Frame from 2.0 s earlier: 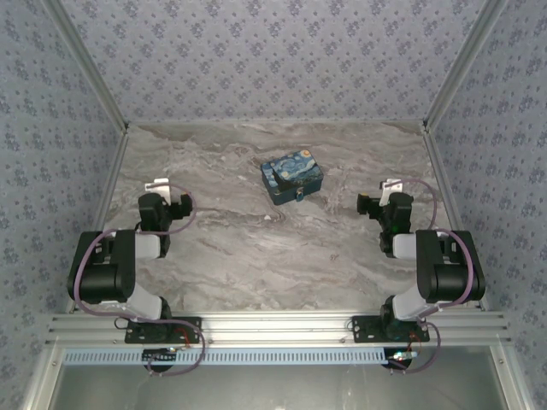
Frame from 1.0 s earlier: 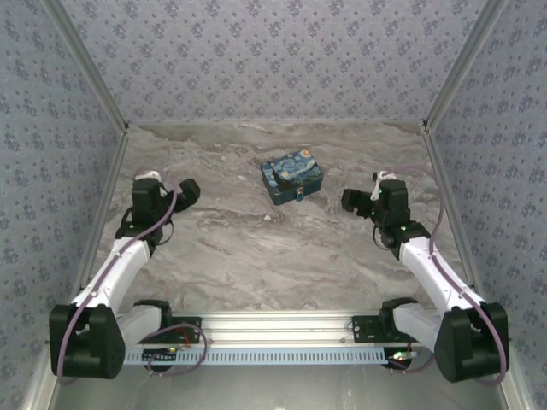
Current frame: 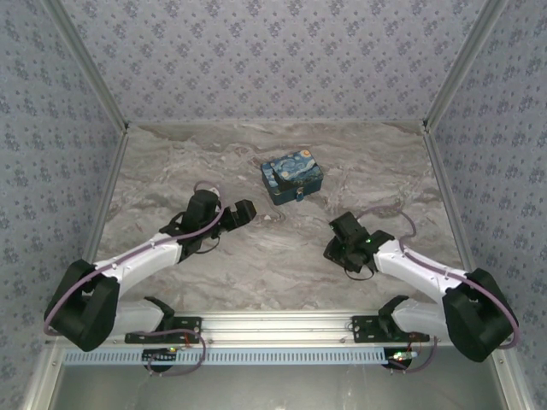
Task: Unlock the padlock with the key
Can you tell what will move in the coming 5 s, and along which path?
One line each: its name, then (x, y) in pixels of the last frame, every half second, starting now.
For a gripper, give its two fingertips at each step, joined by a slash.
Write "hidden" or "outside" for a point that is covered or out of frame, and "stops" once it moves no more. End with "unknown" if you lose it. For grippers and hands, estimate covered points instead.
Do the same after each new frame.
small metal key: hidden hidden hidden hidden hidden (291, 203) (281, 201) (281, 200) (282, 196) (281, 194) (280, 193)
robot's left gripper: (231, 219)/(253, 208) (230, 218)/(252, 208) (229, 219)/(252, 209) (228, 210)/(250, 200) (245, 197)/(258, 194) (272, 190)/(277, 192) (281, 194)/(284, 196) (284, 195)/(284, 195) (284, 187)/(284, 187) stops
robot's right gripper: (330, 254)/(340, 259) (332, 256)/(337, 259) (335, 257)/(335, 257) (328, 247)/(329, 248) (314, 225)/(315, 225) (293, 205)/(293, 204) (282, 205)/(283, 204) (282, 203)/(282, 203) (288, 194)/(293, 190) (282, 195)/(286, 191) (278, 200)/(282, 196)

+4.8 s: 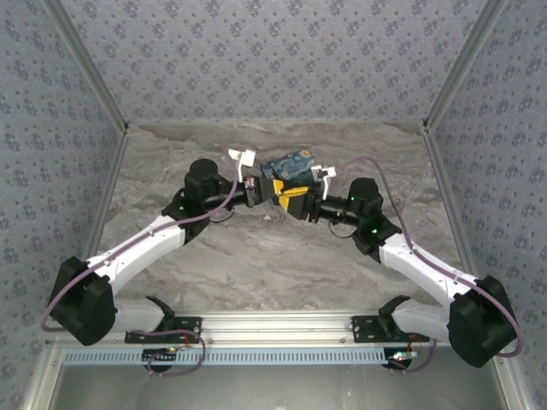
small metal key: (280, 193) (278, 192) (278, 191) (277, 190) (277, 190) (277, 190) (277, 190) (278, 191) (289, 200) (301, 208) (310, 215)
robot's left gripper: (282, 184)/(282, 184) (281, 183)/(281, 183) (280, 181)/(280, 181) (280, 181)/(280, 181) (280, 181)/(280, 181) (279, 181)/(279, 181) (279, 181)/(279, 181) (279, 182)/(279, 182) (256, 186)/(275, 181) (263, 202)/(284, 190) (264, 200)/(282, 188)
robot's right gripper: (280, 199)/(284, 195) (277, 198)/(280, 196) (279, 197)/(280, 196) (279, 196)/(281, 195) (278, 195)/(279, 193) (277, 193)/(278, 192) (278, 193)/(279, 193) (280, 194)/(280, 194) (295, 208)/(295, 208) (307, 218)/(307, 218) (313, 219)/(313, 219)

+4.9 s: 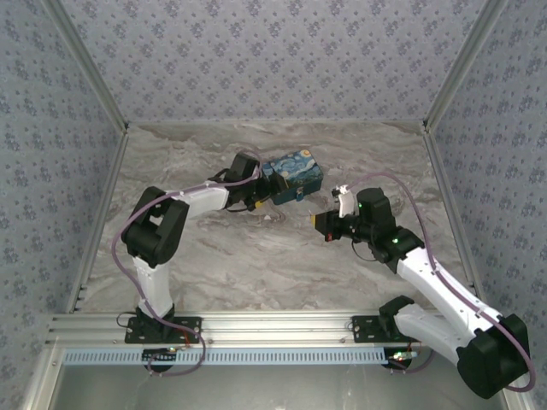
blue Starry Night tin box: (292, 177) (284, 184) (275, 190) (267, 197) stops
small blue padlock: (299, 195) (285, 202) (272, 210) (258, 217) (258, 217) (258, 217) (258, 217) (258, 217) hidden hidden hidden
small metal key: (310, 215) (307, 216) (304, 216) (301, 217) (295, 224) (292, 229) (297, 228) (301, 229) stops
robot's left gripper: (264, 201)/(283, 188) (260, 205)/(276, 193) (236, 215)/(253, 203) (221, 213)/(242, 203) (233, 216)/(252, 217) (241, 217)/(256, 222) (250, 219)/(263, 223) (253, 217)/(265, 220) (258, 218)/(268, 221) stops
robot's right gripper: (312, 219)/(313, 218) (313, 219)/(313, 219) (311, 220)/(311, 220) (303, 221)/(303, 221) (293, 223)/(293, 223) (294, 235)/(294, 235) (298, 233)/(299, 233) (301, 234)/(301, 234) stops

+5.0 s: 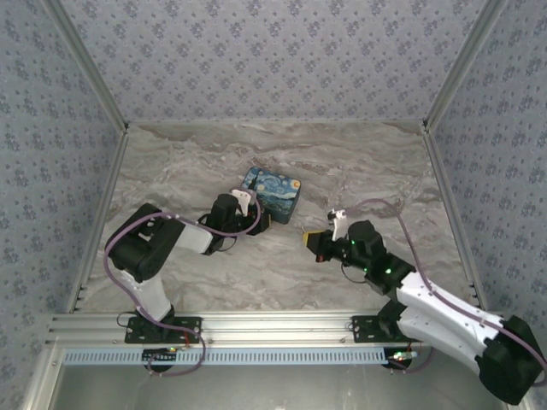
small metal key: (303, 230) (279, 194) (275, 191) (274, 192) (274, 193) (273, 194) (273, 196) (284, 197) (291, 228) (290, 243) (286, 241)
robot's left gripper: (259, 216)/(269, 217) (259, 216)/(269, 217) (259, 216)/(269, 217) (259, 215)/(269, 217) (260, 214)/(268, 215) (262, 215)/(269, 215) (263, 215)/(268, 215) (261, 221)/(266, 220) (266, 226)/(269, 224) (272, 226)/(275, 224) (274, 227)/(276, 225)
robot's right gripper: (305, 235)/(305, 235) (281, 198)/(281, 198) (276, 196)/(276, 196) (275, 197)/(276, 197) (275, 198)/(275, 198) (274, 198)/(274, 198) (272, 200)/(273, 200) (287, 200)/(287, 200) (296, 238)/(296, 238) (293, 248)/(293, 248) (287, 243)/(288, 243)

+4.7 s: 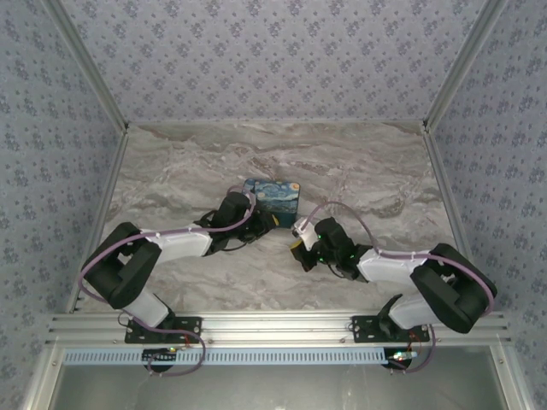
small metal key: (289, 246) (284, 238) (281, 232) (280, 231) (280, 230) (282, 231) (282, 230) (280, 226) stops
robot's right gripper: (292, 248)/(292, 248) (286, 240)/(286, 240) (284, 234)/(285, 234) (283, 232)/(283, 231) (284, 233)/(284, 233) (286, 234)/(287, 234) (283, 232)/(284, 232) (281, 230)/(282, 230) (281, 226)/(281, 226) stops

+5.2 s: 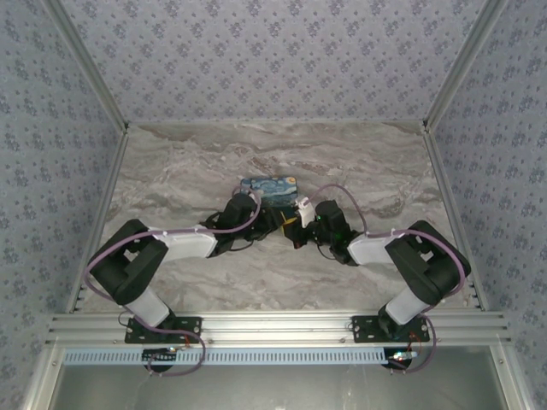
blue Starry Night tin box: (269, 199) (271, 206) (269, 208) (270, 209) (273, 208) (277, 206) (282, 204) (283, 206) stops
small metal key: (281, 223) (283, 233) (279, 237) (281, 238) (282, 238) (285, 237) (288, 237) (295, 234) (302, 232) (299, 233) (293, 231)
robot's left gripper: (276, 226)/(284, 220) (268, 233)/(281, 223) (264, 236)/(273, 227) (269, 237)/(274, 230) (274, 240)/(277, 234) (280, 236)/(282, 230) (285, 232)/(286, 231) stops
robot's right gripper: (282, 225)/(282, 225) (285, 237)/(285, 237) (281, 239)/(281, 239) (281, 241)/(282, 241) (282, 241)/(282, 241) (284, 239)/(285, 239) (287, 238)/(288, 238) (296, 237)/(307, 237) (293, 251)/(304, 235) (297, 252)/(302, 236) (293, 246)/(298, 232)

